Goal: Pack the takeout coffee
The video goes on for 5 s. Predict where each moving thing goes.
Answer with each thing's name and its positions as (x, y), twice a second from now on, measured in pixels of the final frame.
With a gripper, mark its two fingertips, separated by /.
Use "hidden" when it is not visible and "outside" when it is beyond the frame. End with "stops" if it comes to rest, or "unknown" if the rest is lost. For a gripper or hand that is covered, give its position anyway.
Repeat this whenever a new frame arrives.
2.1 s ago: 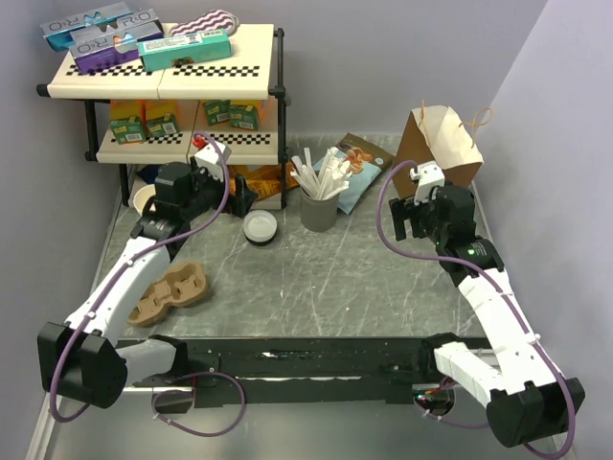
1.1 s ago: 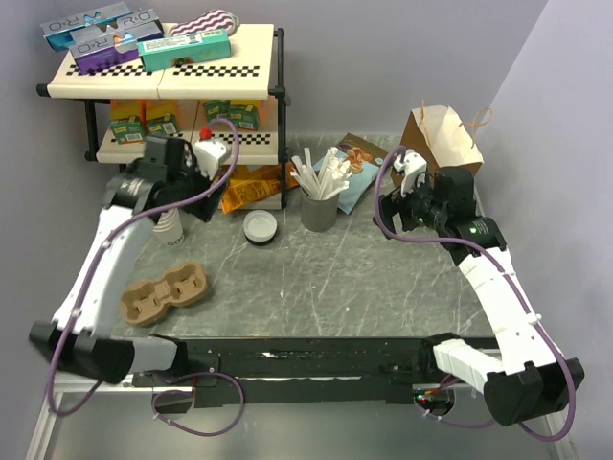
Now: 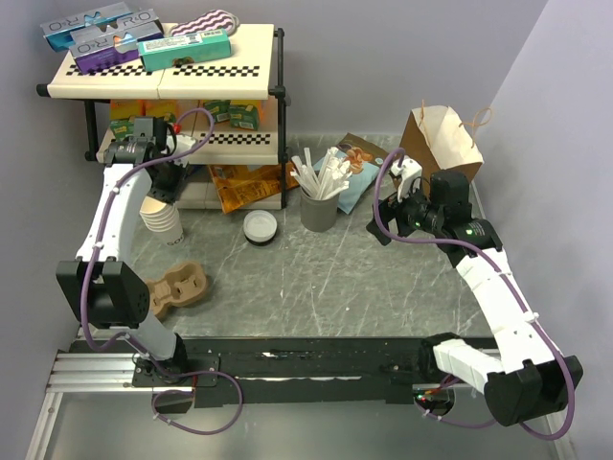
robot's left gripper: (165, 200)/(173, 203) (165, 205)/(168, 206) (166, 205)/(166, 205) (148, 190)/(148, 190) (141, 188)/(141, 188) (151, 200)/(151, 200) (157, 198)/(157, 198) (163, 201)/(163, 201) stops
robot's right gripper: (367, 226)/(392, 209) (367, 228)/(391, 211) (366, 229)/(391, 213) (366, 230)/(391, 213) (365, 233)/(389, 217) (285, 192)/(310, 178) (213, 185)/(237, 186) (176, 201)/(196, 204) (168, 200)/(188, 205) stops

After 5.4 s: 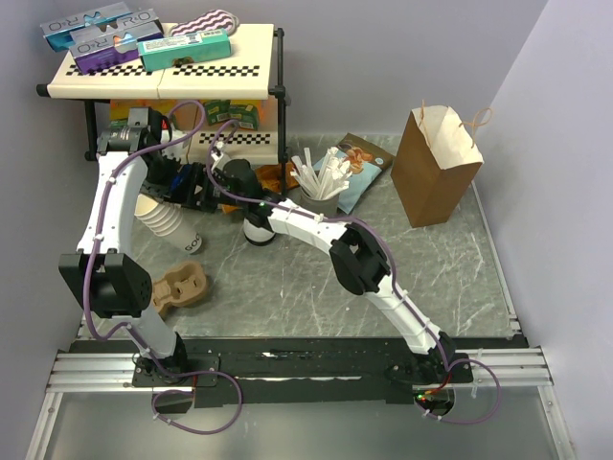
stack of white paper cups: (166, 222) (166, 222) (158, 216) (160, 213) (160, 210) (149, 231) (144, 239) (142, 240) (142, 240) (142, 237) (126, 232)
single white paper cup: (155, 212) (155, 212) (154, 207) (155, 205) (152, 207) (141, 237) (136, 248) (133, 248) (133, 248) (132, 246) (118, 240)
robot's left gripper: (163, 201)/(163, 201) (164, 200)/(164, 200) (165, 199)/(165, 199) (164, 199)/(164, 199) (166, 198)/(166, 198) (149, 209)/(167, 218) (100, 248)/(128, 247) (92, 262)/(113, 254) (111, 266)/(123, 256) (118, 259)/(125, 254) (124, 244)/(124, 244)
robot's right gripper: (166, 199)/(182, 205) (166, 205)/(181, 209) (166, 204)/(181, 208) (166, 204)/(182, 208) (193, 225)/(209, 232) (196, 228)/(212, 236) (207, 234)/(225, 234) (226, 217)/(241, 198) (241, 228)/(256, 209) (247, 223)/(263, 203) (250, 218)/(267, 197)

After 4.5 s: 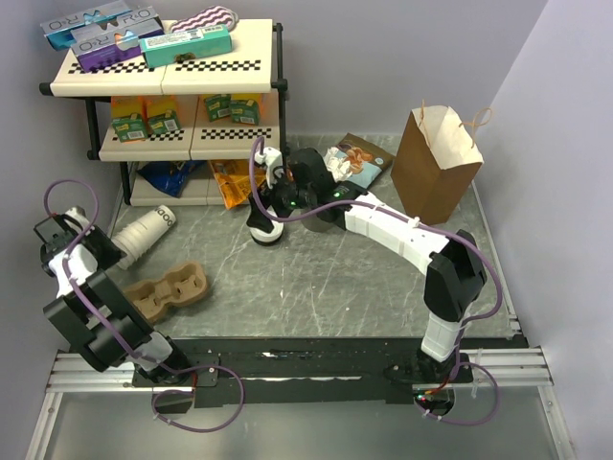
stack of white paper cups: (142, 237) (124, 232) (133, 215) (180, 219) (193, 222) (199, 230) (201, 231) (202, 231) (199, 237) (197, 245) (198, 248)
single white paper cup: (132, 245) (117, 240) (125, 218) (171, 214) (187, 213) (193, 221) (195, 222) (196, 222) (195, 227) (193, 228) (191, 222)
robot's left gripper: (120, 257)/(124, 254) (122, 241)/(122, 241) (142, 213)/(142, 213) (178, 215)/(178, 215) (187, 215)/(187, 215) (198, 223)/(198, 224) (204, 226)/(205, 227) (206, 227)/(206, 227) (206, 227)/(206, 227) (206, 220)/(206, 220) (202, 215)/(202, 215)
robot's right gripper: (248, 222)/(264, 202) (250, 218)/(267, 197) (255, 213)/(273, 193) (236, 193)/(255, 179) (224, 204)/(243, 205) (232, 216)/(250, 218) (222, 212)/(239, 215) (212, 218)/(228, 224) (210, 219)/(227, 228) (214, 217)/(233, 227) (213, 211)/(233, 215)

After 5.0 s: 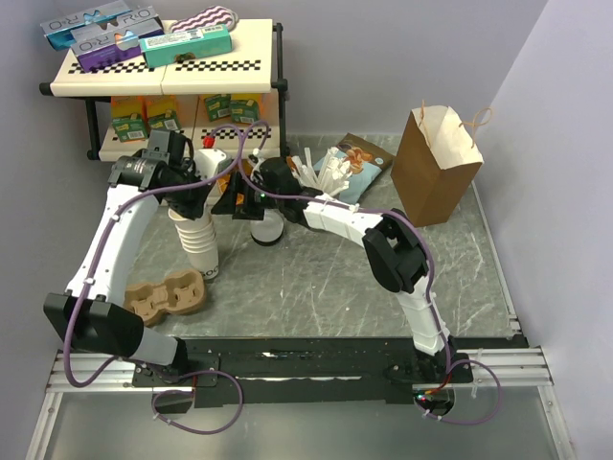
single white paper cup: (192, 222) (191, 217) (185, 220) (201, 218) (280, 265) (321, 263) stops
robot's left gripper: (202, 214)/(203, 214) (199, 210)/(200, 210) (189, 212)/(189, 213) (189, 215)/(189, 215) (303, 266)/(303, 266) (328, 260)/(329, 261) (326, 265)/(327, 274) (302, 204)/(312, 230) (186, 201)/(211, 212) (181, 229)/(204, 237) (188, 234)/(192, 236)
robot's right gripper: (213, 212)/(232, 216) (226, 212)/(246, 212) (230, 199)/(249, 195) (277, 177)/(297, 171) (387, 138)/(419, 135) (396, 156)/(428, 155) (392, 158)/(423, 157) (385, 156)/(415, 157) (381, 157)/(409, 158) stops

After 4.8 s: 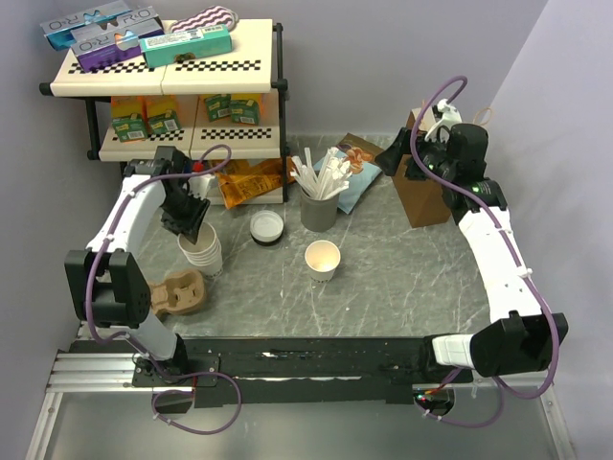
stack of white paper cups: (201, 250) (193, 235) (187, 224) stops
robot's left gripper: (187, 238)/(196, 242) (185, 226)/(188, 227) (166, 211)/(173, 214) (154, 179)/(180, 186) (243, 222)/(253, 239) (270, 225)/(274, 234) (271, 230)/(274, 238) (272, 228)/(274, 234) (271, 230)/(274, 236) (270, 236)/(271, 239) (271, 238)/(271, 238)
robot's right gripper: (378, 157)/(405, 160) (378, 158)/(405, 160) (378, 161)/(406, 163) (378, 161)/(406, 163) (375, 176)/(402, 169) (381, 210)/(408, 197) (382, 214)/(409, 201) stops

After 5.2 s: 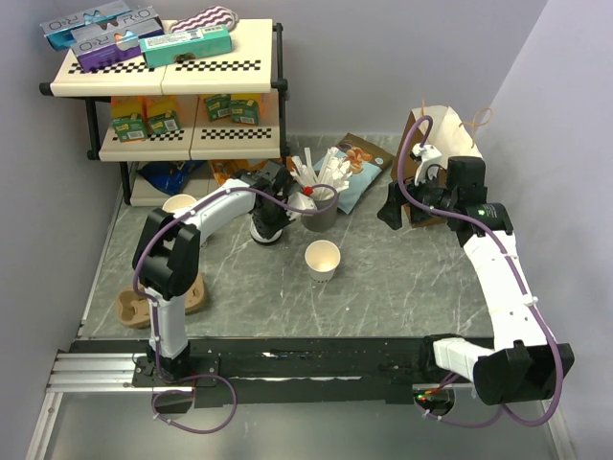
white plastic lid: (266, 225) (268, 224) (269, 222) (262, 221) (264, 219) (293, 225) (322, 228) (329, 238) (329, 249) (320, 247) (314, 245)
robot's left gripper: (271, 237)/(271, 239) (270, 239)/(271, 241) (274, 232)/(274, 232) (267, 228)/(267, 228) (271, 225)/(271, 225) (274, 228)/(274, 228) (313, 236)/(313, 236) (323, 239)/(323, 239) (325, 246)/(325, 246) (317, 251)/(317, 251) (313, 243)/(313, 243)
robot's right gripper: (379, 213)/(406, 202) (379, 213)/(406, 202) (378, 212)/(405, 202) (378, 210)/(404, 200) (377, 208)/(404, 199) (371, 216)/(394, 201) (366, 226)/(387, 214) (364, 229)/(383, 217) (361, 238)/(379, 227) stops

